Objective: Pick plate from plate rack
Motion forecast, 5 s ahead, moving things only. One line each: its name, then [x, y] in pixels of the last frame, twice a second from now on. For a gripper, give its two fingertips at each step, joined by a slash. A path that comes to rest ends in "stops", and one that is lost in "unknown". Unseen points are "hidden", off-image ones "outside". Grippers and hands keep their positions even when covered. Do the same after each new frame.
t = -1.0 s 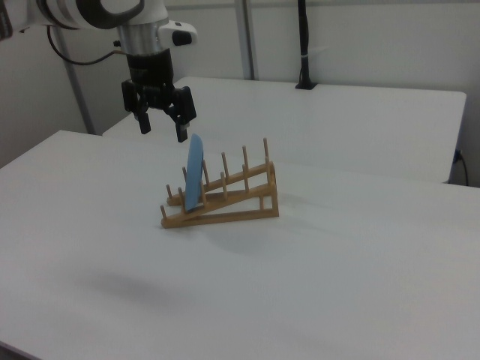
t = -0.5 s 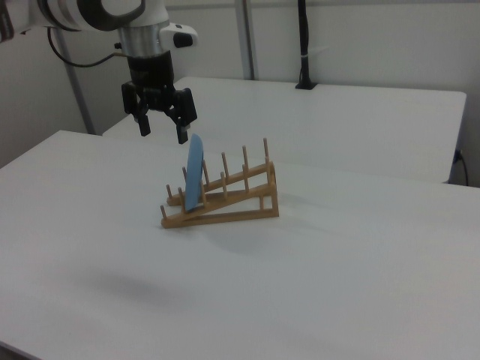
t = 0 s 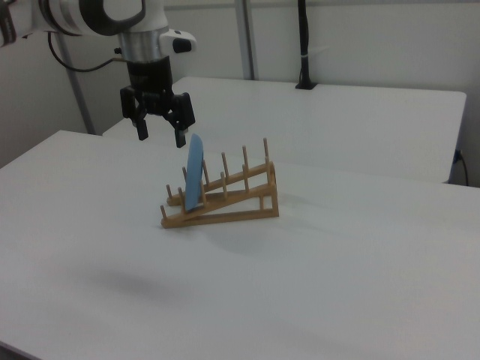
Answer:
blue plate: [194, 173] [194, 173] [194, 173] [194, 171] [192, 162] [191, 153] [182, 148] [160, 150] [161, 188] [182, 244] [193, 258]
gripper: [181, 146]/[147, 140] [182, 128]/[151, 133] [200, 134]/[178, 143] [201, 143]/[191, 149] [199, 143]/[196, 145] [203, 131]/[200, 133] [199, 108]/[197, 110] [182, 111]/[179, 110] [198, 188]/[195, 186] [240, 262]/[237, 261] [254, 278]/[242, 273]

